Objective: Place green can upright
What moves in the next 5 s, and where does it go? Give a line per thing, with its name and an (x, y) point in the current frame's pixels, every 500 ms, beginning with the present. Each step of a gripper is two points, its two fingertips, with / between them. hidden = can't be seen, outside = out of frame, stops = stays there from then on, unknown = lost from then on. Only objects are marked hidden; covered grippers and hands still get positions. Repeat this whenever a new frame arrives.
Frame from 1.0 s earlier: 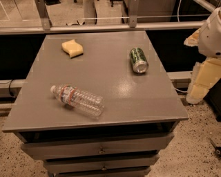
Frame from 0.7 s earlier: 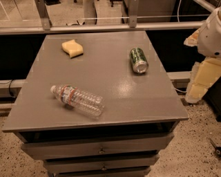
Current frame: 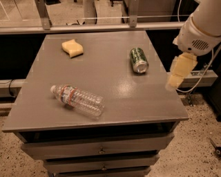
green can: (139, 60) (139, 60) (139, 60) (139, 60) (139, 60) (139, 60) (139, 60) (139, 60) (140, 58) (138, 50) (138, 44)
robot gripper: (169, 88)/(174, 42) (148, 74)/(163, 38) (138, 63)/(157, 37) (127, 58)/(157, 43) (120, 59)/(156, 47) (121, 61)/(159, 50) (120, 63)/(159, 53) (124, 64)/(153, 53) (130, 62)/(147, 53) (127, 52)/(139, 43) (127, 44)/(137, 36)

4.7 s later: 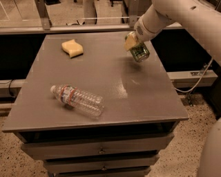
green can: (137, 47) (138, 42) (138, 39) (137, 39) (134, 42) (137, 48) (139, 53) (140, 57) stops
robot gripper: (126, 49)/(137, 40) (128, 42)/(137, 34) (128, 38)/(136, 30) (127, 38)/(135, 29) (125, 42)/(134, 32) (128, 49)/(137, 38) (131, 54)/(140, 42) (132, 58)/(142, 46) (135, 64)/(145, 44) (140, 69)/(150, 40) (156, 65)/(170, 31)

